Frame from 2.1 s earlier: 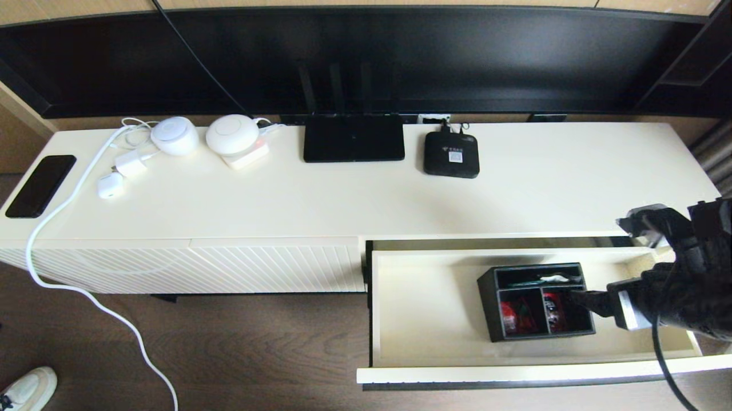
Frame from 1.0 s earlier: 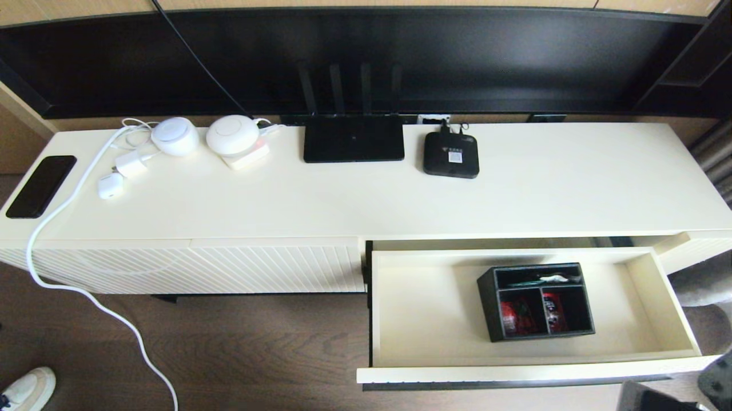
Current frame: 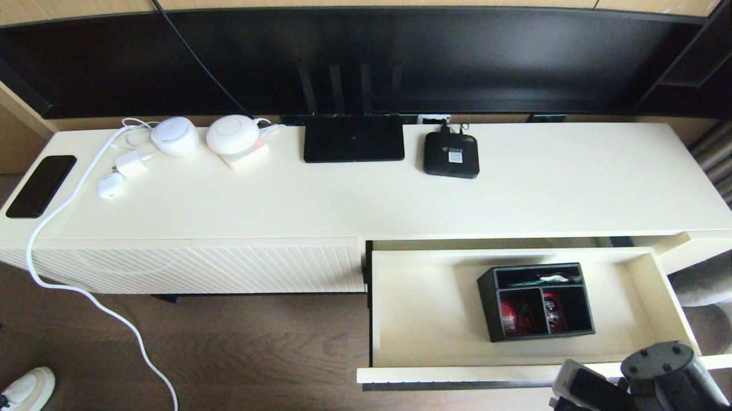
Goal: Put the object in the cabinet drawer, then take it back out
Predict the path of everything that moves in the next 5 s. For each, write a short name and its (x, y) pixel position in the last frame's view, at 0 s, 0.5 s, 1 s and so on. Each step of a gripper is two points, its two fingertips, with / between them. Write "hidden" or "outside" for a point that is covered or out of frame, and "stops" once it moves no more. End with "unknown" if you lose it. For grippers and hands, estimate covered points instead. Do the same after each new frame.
black compartment organizer box: (536, 301) (536, 301) (530, 281) (525, 260) (521, 246) (518, 236) (516, 225) (514, 216) hidden hidden hidden
cream drawer with black handle: (530, 316) (530, 316) (524, 297) (520, 277) (516, 266) (513, 258) (512, 250) (510, 244) stops
robot's right gripper: outside (557, 388)/(557, 387) (540, 354)/(541, 353) (533, 323)/(534, 322) (528, 296)/(528, 295) (521, 288)/(521, 287) (512, 280)/(513, 280) (505, 267)/(506, 266) (503, 260)/(504, 259) (517, 275)/(518, 275) (569, 330)/(570, 329)

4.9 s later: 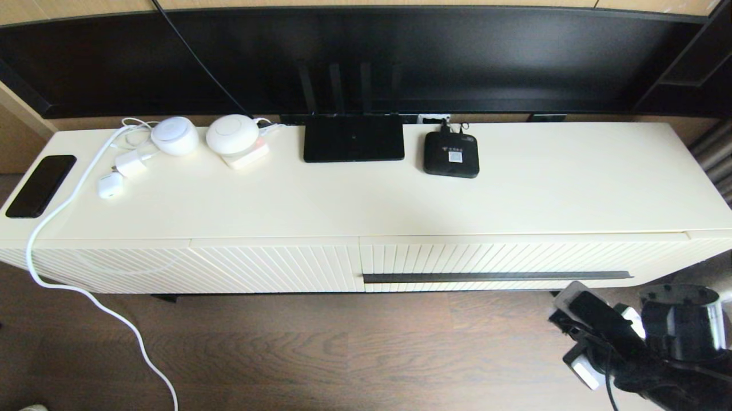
robot's right gripper: (560, 323)/(561, 322) (641, 368)/(642, 367) (652, 377)/(653, 376) (608, 350)/(608, 349) (641, 387)/(641, 385) (621, 369)/(621, 368) (577, 348)/(577, 347) (551, 366)/(553, 338) (548, 365)/(546, 316) (537, 362)/(531, 308) (523, 346)/(519, 294)

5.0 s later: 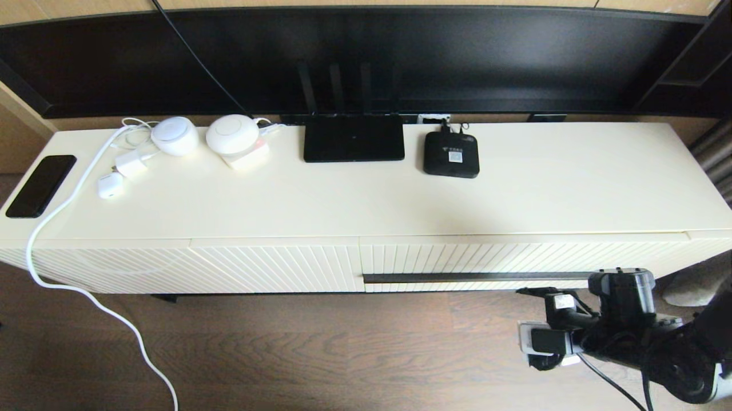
cream drawer with black handle: (509, 242) (509, 242) (509, 242) (509, 242) (509, 242) (512, 251) (516, 264) stops
robot's right gripper: (523, 346)/(519, 294) (517, 335)/(515, 285) (512, 327)/(511, 278) (511, 319)/(512, 273) (510, 321)/(510, 274) (519, 346)/(517, 296) (534, 381)/(527, 325) (553, 387)/(547, 324) (597, 372)/(598, 331) (631, 377)/(632, 375) (610, 340)/(611, 339)

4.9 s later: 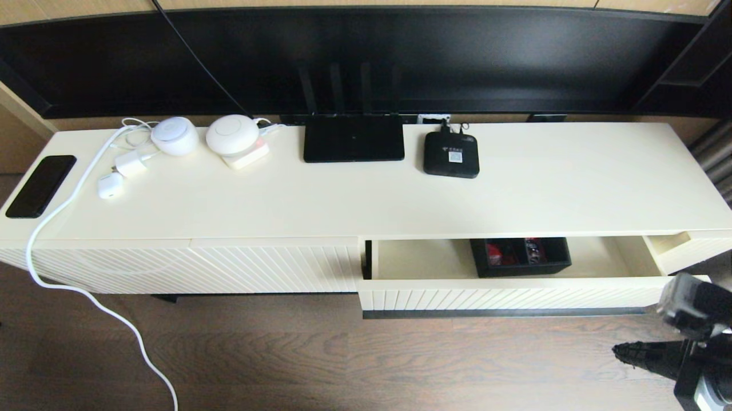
black compartment organizer box: (520, 244) (520, 244) (520, 244) (520, 244) (520, 244) (520, 244) (520, 244) (524, 255) (528, 271) (533, 288) (536, 300)
cream drawer with black handle: (516, 264) (516, 264) (516, 264) (516, 264) (516, 264) (516, 264) (516, 264) (518, 273) (522, 286) (526, 302) (530, 314)
robot's right gripper: (616, 352)/(617, 350) (581, 290)/(583, 290) (552, 264)/(553, 264) (546, 252)/(547, 252) (541, 249)/(542, 249) (537, 250)/(538, 250) (540, 269)/(541, 269) (553, 300)/(554, 300) (562, 339)/(563, 339) (574, 378)/(575, 377) (572, 350)/(573, 350)

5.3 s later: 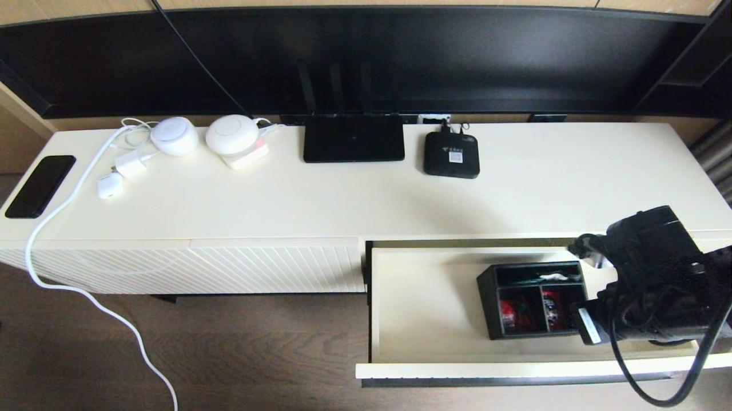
robot's right gripper: (573, 322)/(575, 321) (556, 311)/(584, 309) (538, 324)/(586, 322) (521, 319)/(573, 317) (511, 315)/(563, 313) (508, 315)/(560, 313) (508, 315)/(561, 313) (513, 313)/(549, 313) (531, 317)/(533, 317) (534, 316)/(536, 316) (541, 312)/(543, 312)

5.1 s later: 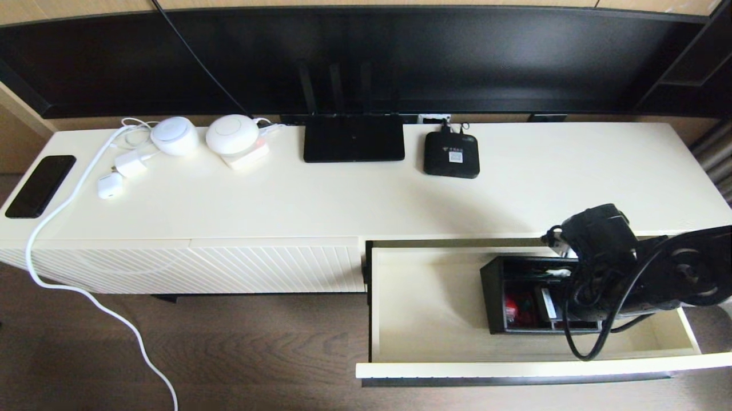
black compartment organizer box: (541, 295) (544, 287) (549, 281) (561, 278) (579, 275) (602, 258) (595, 216) (578, 197) (560, 183) (557, 181) (553, 178)
robot's right gripper: (542, 310)/(544, 310) (545, 301)/(547, 301) (549, 294)/(551, 294) (562, 293)/(564, 293) (583, 292)/(585, 291) (607, 275)/(609, 275) (597, 235)/(600, 235) (574, 200)/(576, 200) (562, 196)/(564, 196) (560, 189)/(562, 189) (546, 187)/(571, 186)

